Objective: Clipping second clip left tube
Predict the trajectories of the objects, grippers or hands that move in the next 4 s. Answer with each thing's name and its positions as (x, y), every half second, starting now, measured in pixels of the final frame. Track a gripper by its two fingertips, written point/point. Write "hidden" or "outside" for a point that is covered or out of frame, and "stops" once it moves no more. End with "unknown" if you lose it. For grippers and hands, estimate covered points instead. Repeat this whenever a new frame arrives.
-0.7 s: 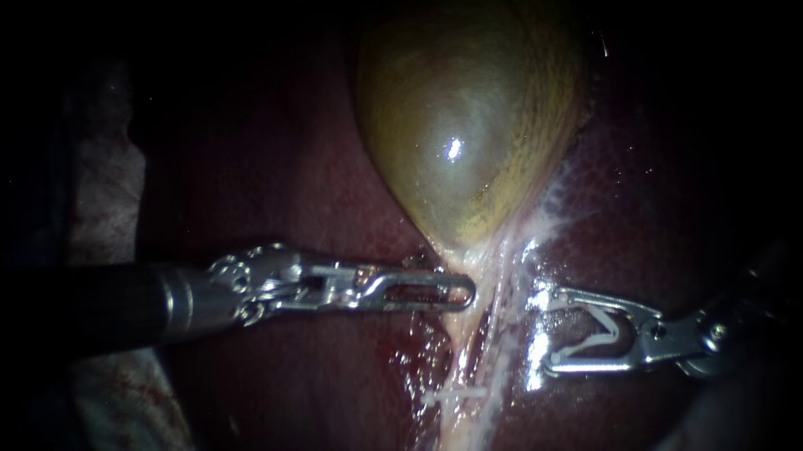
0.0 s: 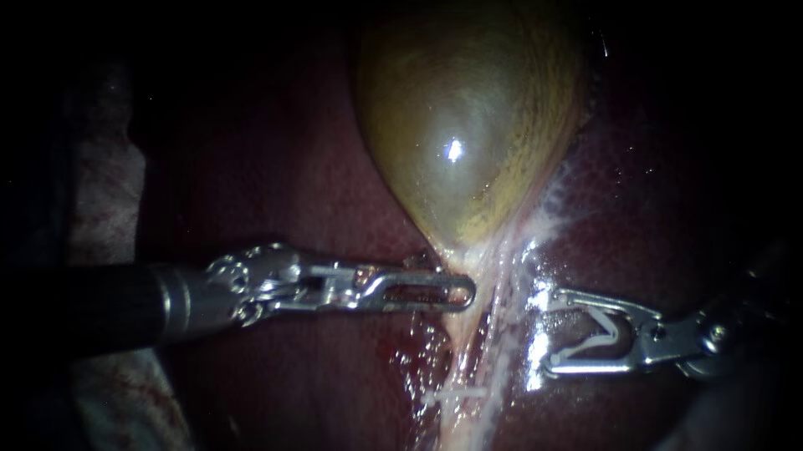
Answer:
white surgical clip: (582, 330) (556, 339) (530, 349) (504, 358) (496, 362) (486, 367) (476, 372) (465, 375) (456, 374)
right gripper: (550, 292)/(546, 368) (529, 303)/(523, 377) (508, 314)/(501, 385) (487, 324)/(478, 393) (476, 330)/(467, 396) (465, 336)/(456, 401) (453, 343)/(445, 406) (444, 348)/(435, 407) (436, 349)/(427, 402)

